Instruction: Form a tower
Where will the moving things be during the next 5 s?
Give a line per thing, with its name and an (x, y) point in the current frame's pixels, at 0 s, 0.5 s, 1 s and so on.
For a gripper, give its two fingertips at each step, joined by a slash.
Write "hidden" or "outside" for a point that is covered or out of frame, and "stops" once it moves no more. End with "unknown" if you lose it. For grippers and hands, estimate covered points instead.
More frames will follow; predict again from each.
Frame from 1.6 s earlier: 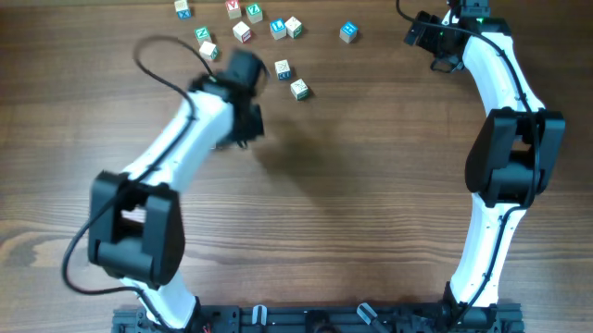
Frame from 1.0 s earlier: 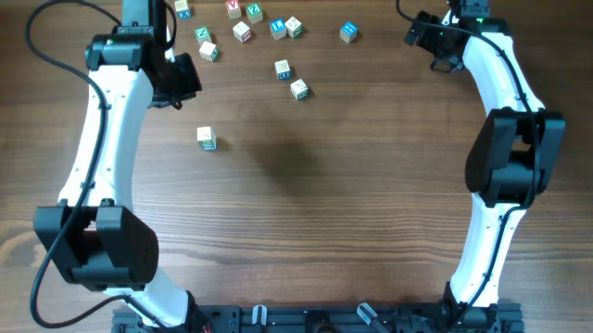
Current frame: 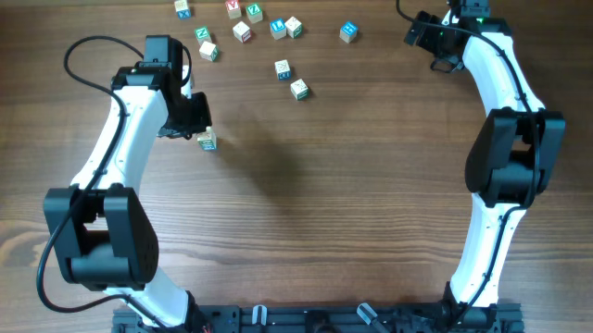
white block with green side: (299, 90) (299, 90) (299, 90) (299, 90) (299, 90) (299, 90) hidden hidden (272, 138) stops
robot's left gripper: (193, 128)/(201, 126) (195, 128)/(203, 126) (197, 132)/(205, 130) (196, 130)/(207, 128) (189, 118)/(210, 115) (250, 59)/(263, 58) (286, 87)/(309, 84) (285, 90)/(301, 88) (268, 129)/(279, 128) (268, 129)/(284, 128) (266, 136)/(284, 136)

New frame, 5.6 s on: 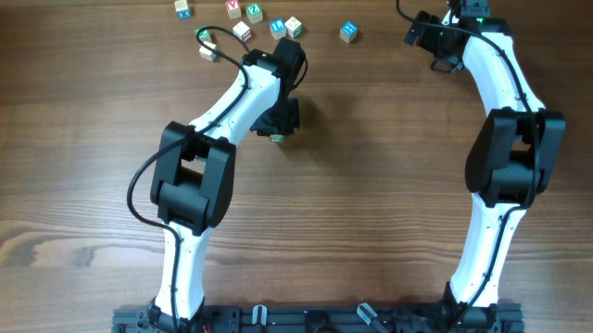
white block with green side: (277, 134) (276, 134) (266, 129) (206, 103) (198, 122) (195, 125) (196, 125) (198, 126) (197, 125) (196, 124) hidden
robot's left gripper: (271, 133)/(283, 133) (270, 132)/(285, 131) (268, 129)/(277, 129) (191, 102)/(203, 98) (192, 121)/(204, 117) (188, 122)/(201, 119) (188, 124)/(202, 120) (184, 126)/(208, 119) (180, 67)/(210, 57) (241, 53)/(270, 47) (275, 59)/(304, 56)

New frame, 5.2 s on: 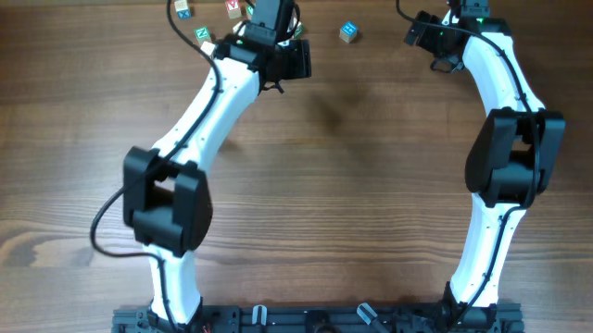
white block with blue side: hidden hidden hidden hidden (281, 127) (269, 143) (266, 147) (268, 148) (270, 148) (271, 148) hidden
robot's left gripper: (278, 63)/(306, 60) (276, 63)/(304, 58) (278, 66)/(294, 63) (279, 74)/(290, 72) (279, 115)/(288, 114) (270, 135)/(293, 132) (258, 143)/(285, 143) (262, 144)/(279, 144) (262, 147)/(278, 147) (263, 134)/(273, 134) (173, 104)/(188, 99)

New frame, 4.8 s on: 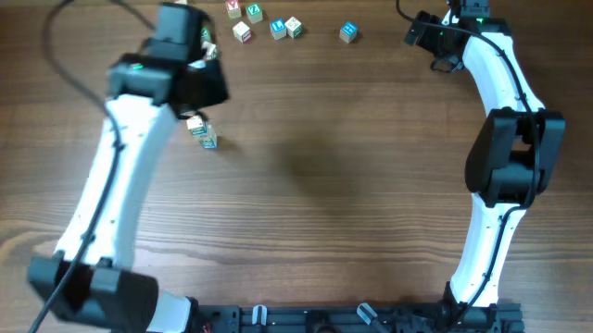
robot's left gripper: (202, 91)/(217, 88) (179, 119)/(193, 114) (181, 118)/(196, 113) (183, 119)/(199, 113) (184, 118)/(198, 113) (171, 122)/(211, 110) (185, 131)/(220, 126) (191, 132)/(217, 129) (197, 131)/(209, 130) (180, 133)/(223, 127) (126, 81)/(174, 66)

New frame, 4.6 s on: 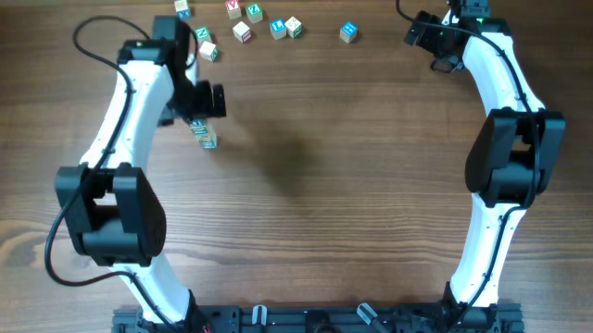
robot's left gripper: (175, 122)/(219, 116) (123, 82)/(170, 66) (123, 82)/(170, 66) (103, 66)/(158, 49) (11, 136)/(95, 116) outside outside/(58, 162) (47, 189)/(123, 188) (104, 167)/(162, 162) (142, 182)/(189, 173) (142, 182)/(189, 173)

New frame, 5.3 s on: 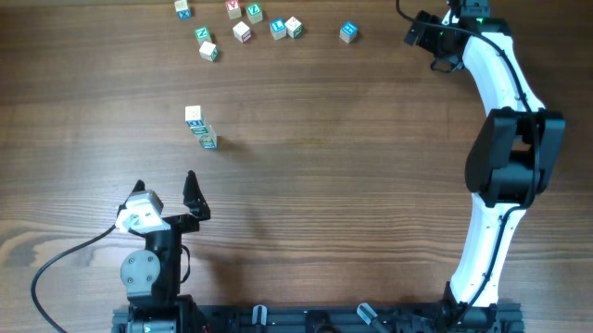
robot's right gripper: (411, 34)/(446, 51) (411, 34)/(446, 51) (411, 34)/(446, 51) outside/(464, 11) outside outside (468, 113)/(518, 114) (462, 145)/(510, 142) (454, 159)/(500, 154) (438, 163)/(479, 167) (434, 166)/(475, 171)

